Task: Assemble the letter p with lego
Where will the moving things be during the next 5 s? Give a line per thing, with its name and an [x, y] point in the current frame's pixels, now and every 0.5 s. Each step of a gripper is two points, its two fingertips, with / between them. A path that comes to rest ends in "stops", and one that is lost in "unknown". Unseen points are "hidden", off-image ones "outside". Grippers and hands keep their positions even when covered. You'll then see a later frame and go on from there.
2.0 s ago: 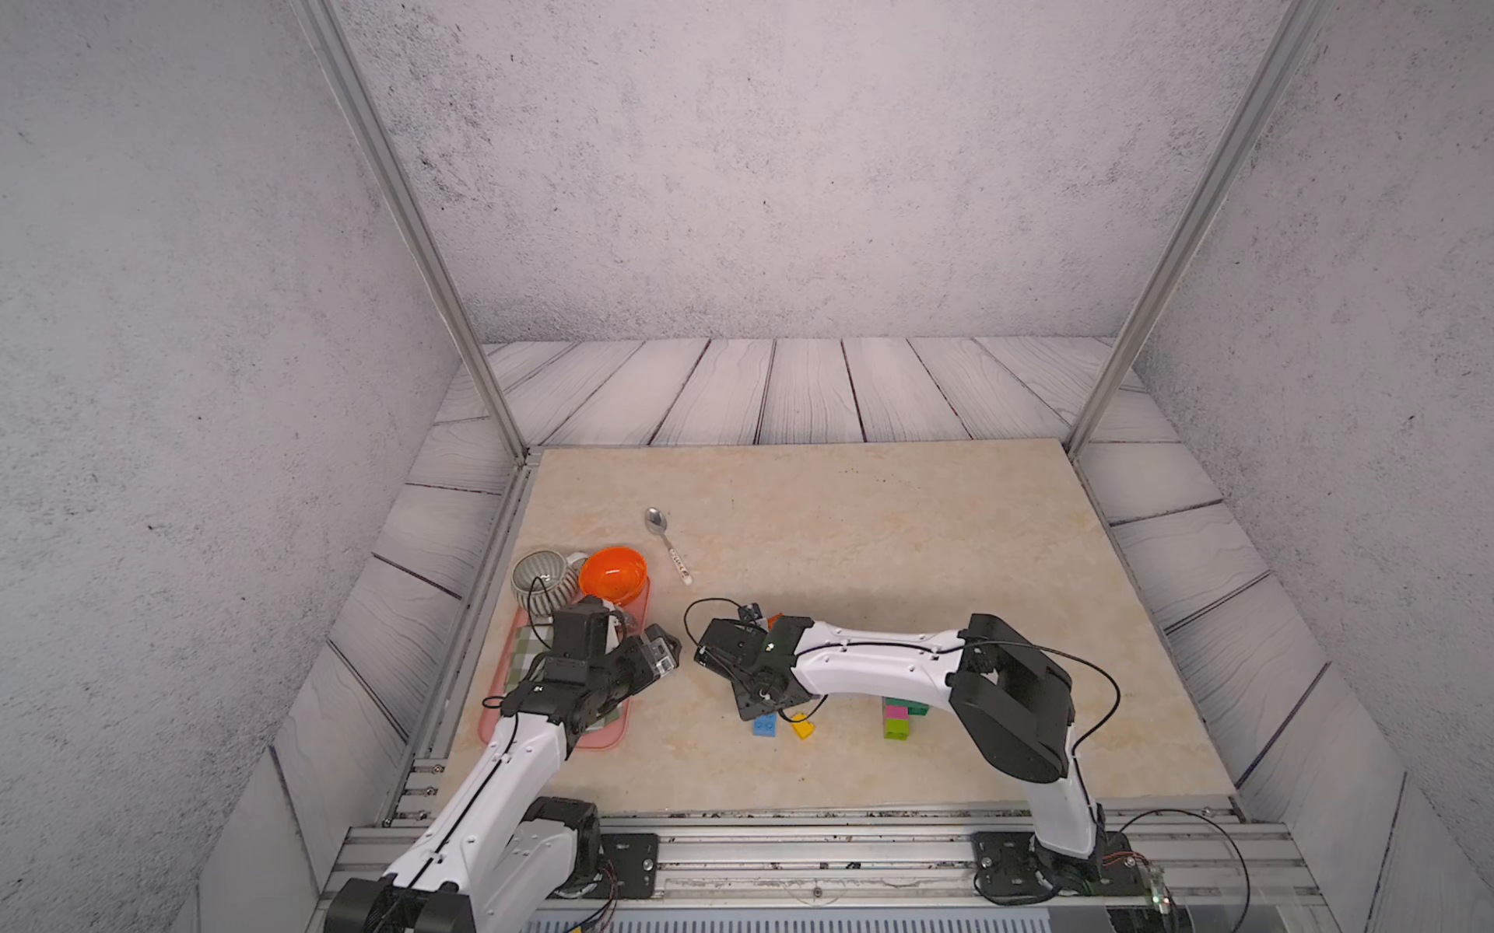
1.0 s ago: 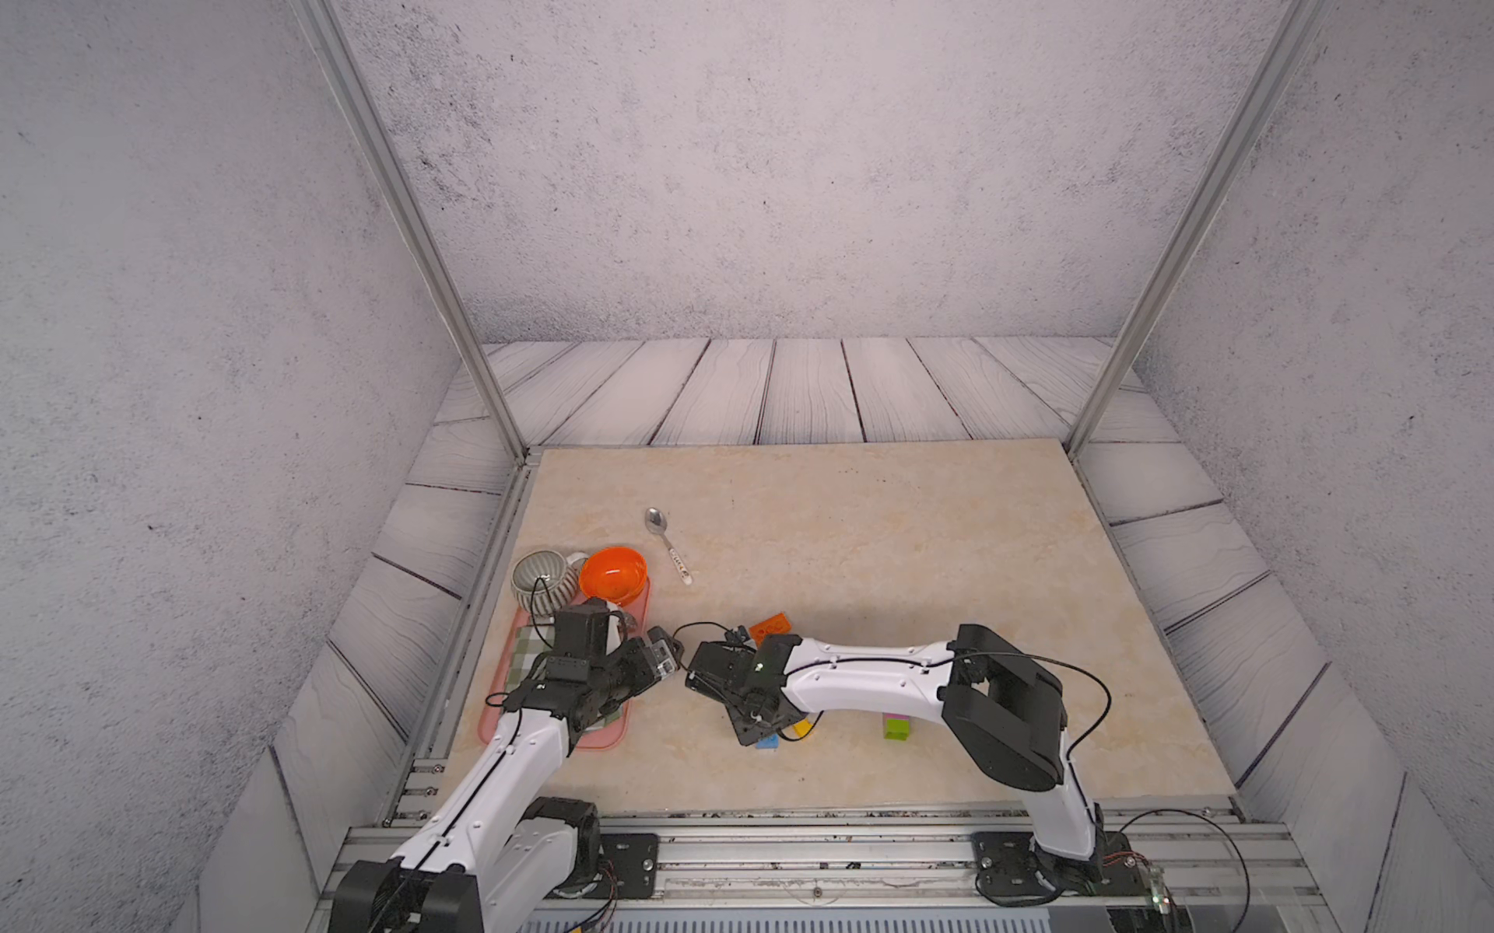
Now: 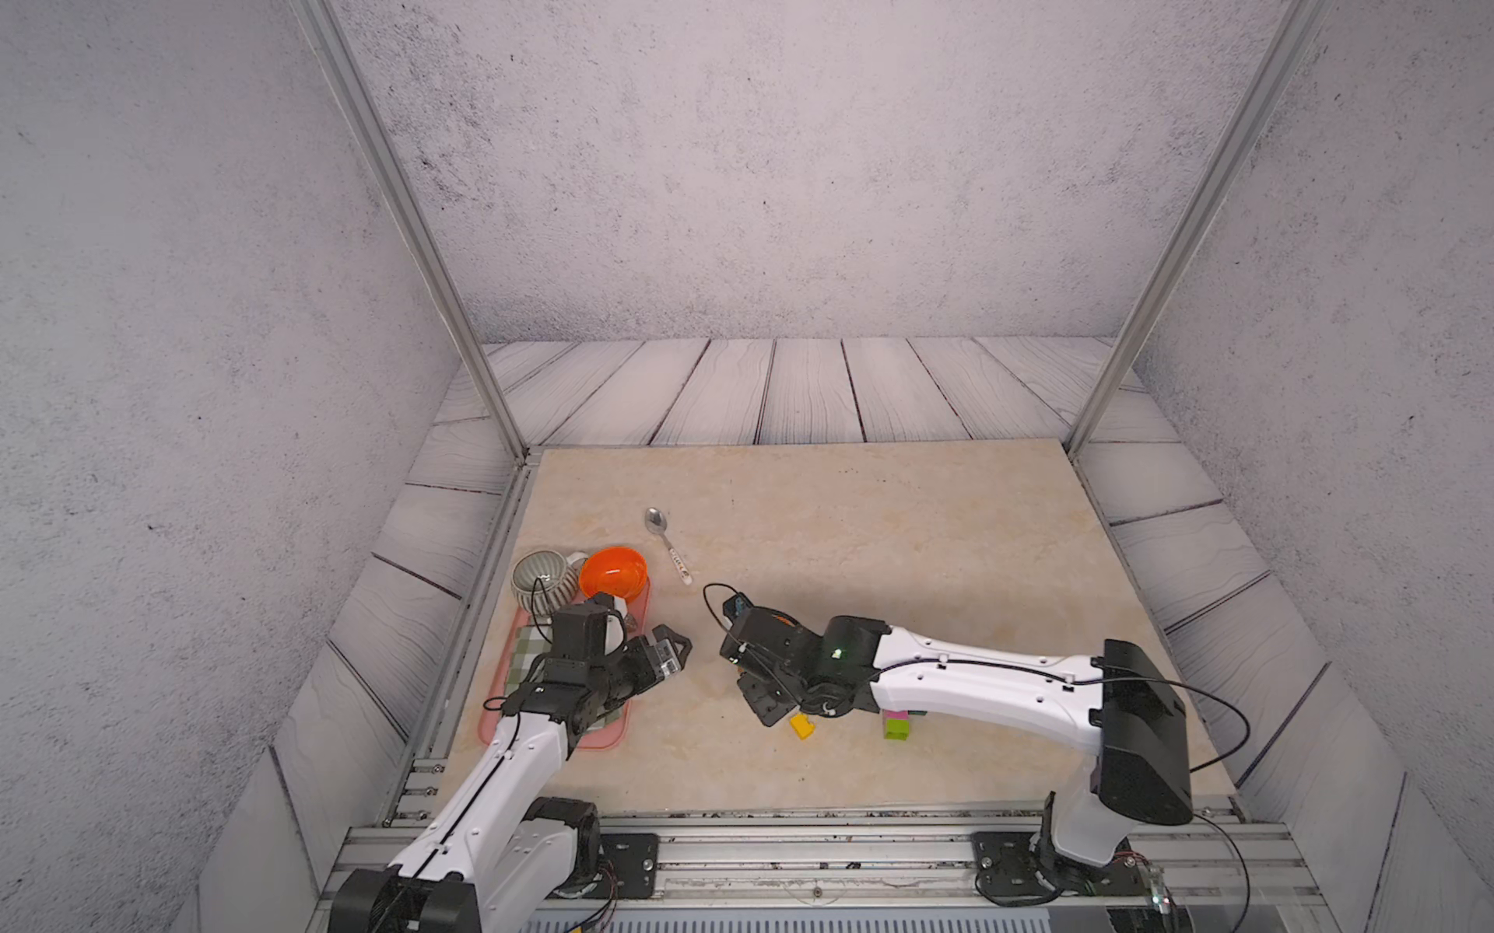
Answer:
robot's left gripper: [645, 671]/[689, 644] [690, 679]/[735, 662] stops
robot's right gripper: [754, 683]/[772, 669] [823, 681]/[828, 659] [820, 690]/[817, 669] [817, 683]/[814, 663] [819, 685]/[815, 665] [818, 688]/[814, 668] [819, 689]/[815, 668] [825, 692]/[821, 672] [831, 693]/[827, 673] stops

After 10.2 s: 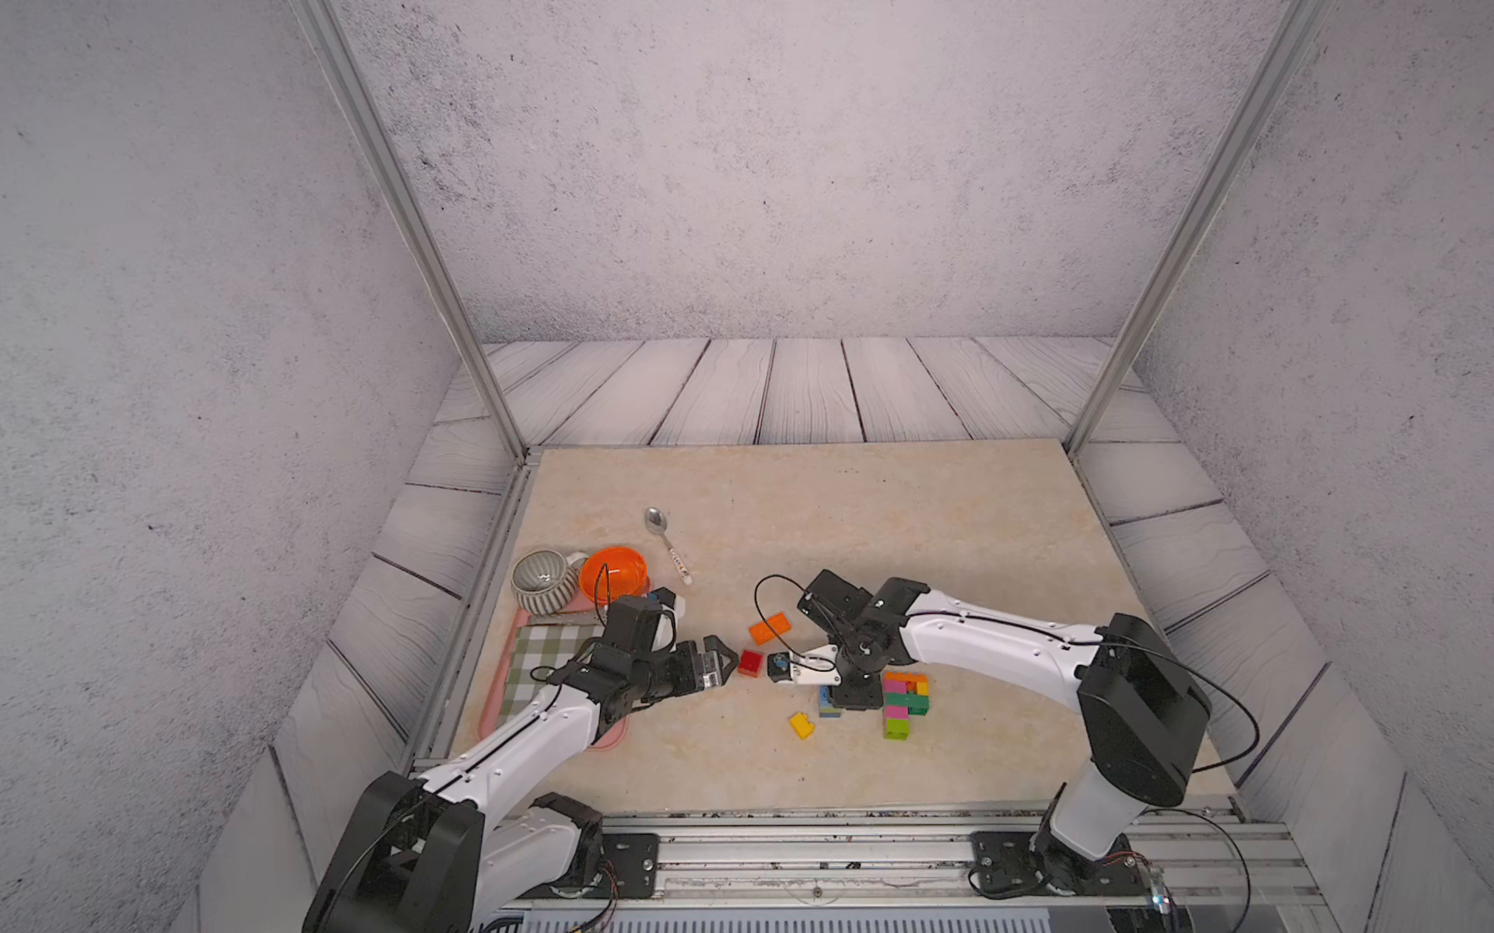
robot's left gripper: [691, 673]/[737, 660] [690, 672]/[737, 659] [691, 672]/[737, 659] [691, 672]/[738, 660] [691, 672]/[738, 660] [691, 674]/[737, 661] [690, 674]/[737, 662] [690, 669]/[737, 658] [733, 675]/[766, 675] stops

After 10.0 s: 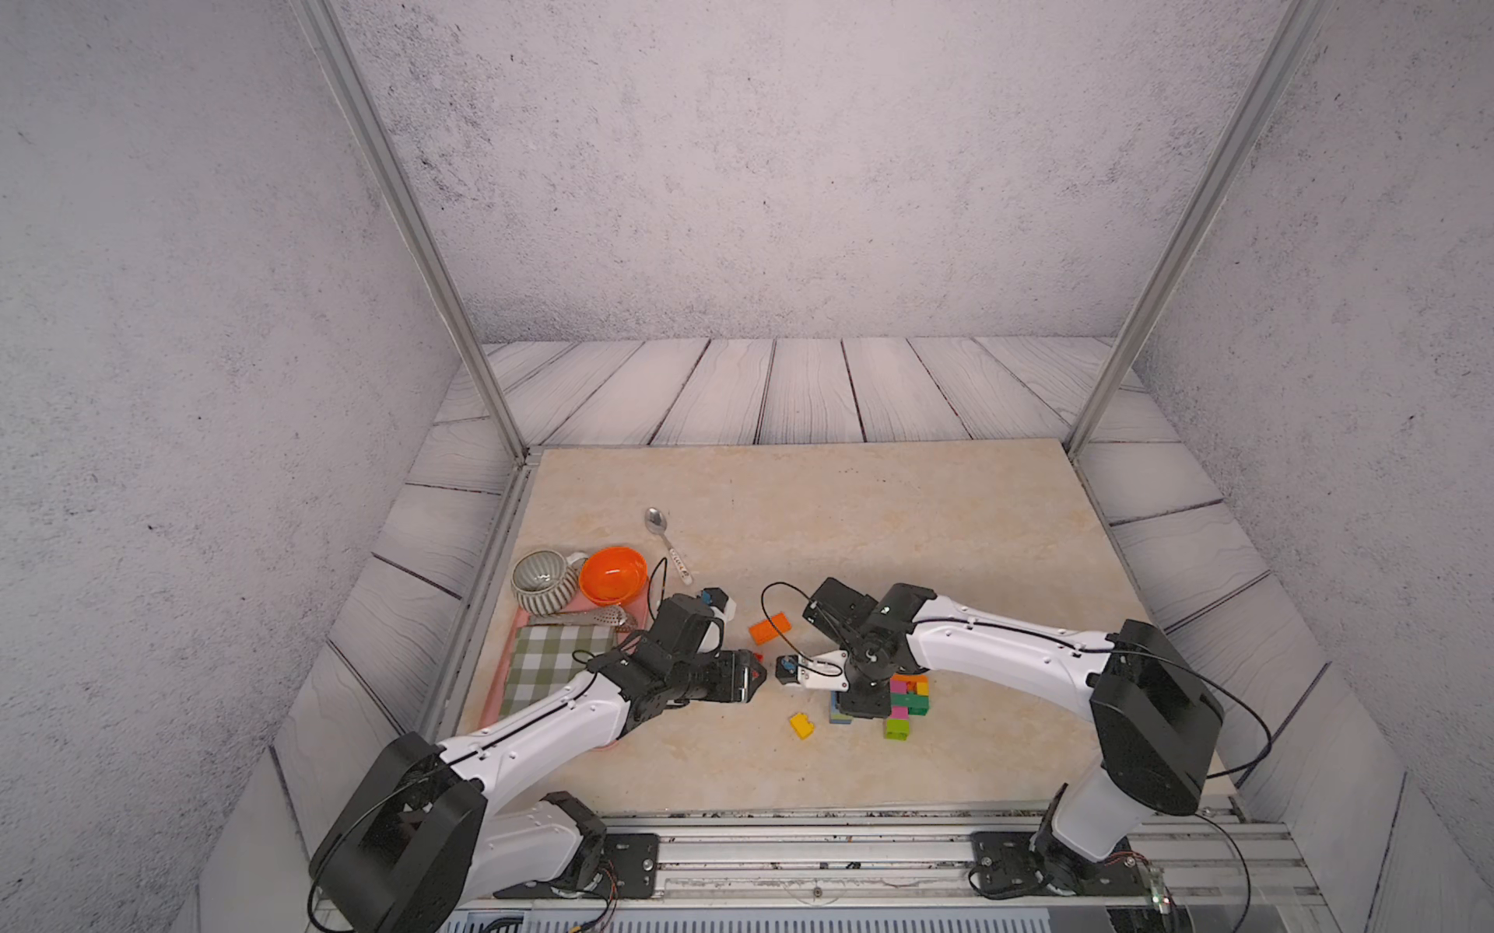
robot's left gripper: [732, 673]/[765, 675] [732, 673]/[765, 675] [732, 673]/[765, 675] [732, 672]/[765, 674] [732, 672]/[765, 674] [732, 672]/[765, 674] [732, 672]/[765, 674] [741, 668]/[775, 671] [782, 702]/[818, 699] [794, 722]/[825, 709] [808, 710]/[829, 688]

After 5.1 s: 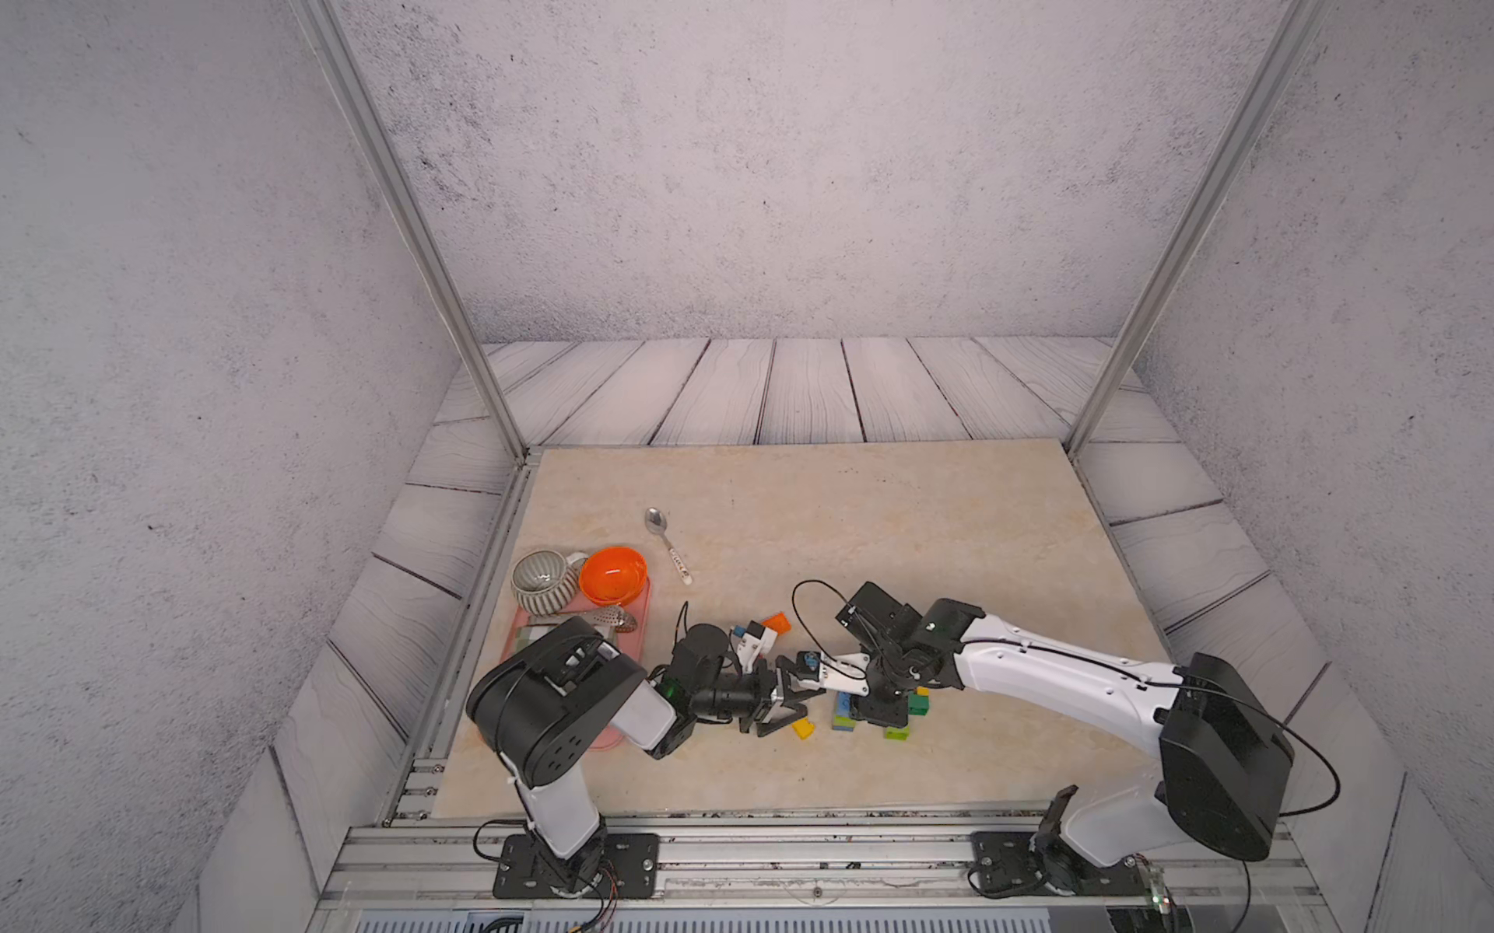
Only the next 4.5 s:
blue lego brick: [854, 707] [855, 708] [856, 709] [849, 702] [835, 676] [833, 657] stops
robot's left gripper: [808, 710]/[825, 687] [808, 709]/[827, 688] [807, 711]/[831, 694] [804, 722]/[829, 706] [729, 678]/[763, 671] [716, 689]/[757, 682] [715, 680]/[766, 672] stops
robot's right gripper: [854, 715]/[855, 694] [857, 722]/[858, 701] [859, 723]/[859, 702] [854, 720]/[855, 699] [836, 670]/[842, 651] [816, 680]/[840, 633] [806, 646]/[834, 607] [818, 662]/[836, 633] [818, 665]/[834, 639] [818, 670]/[833, 645]

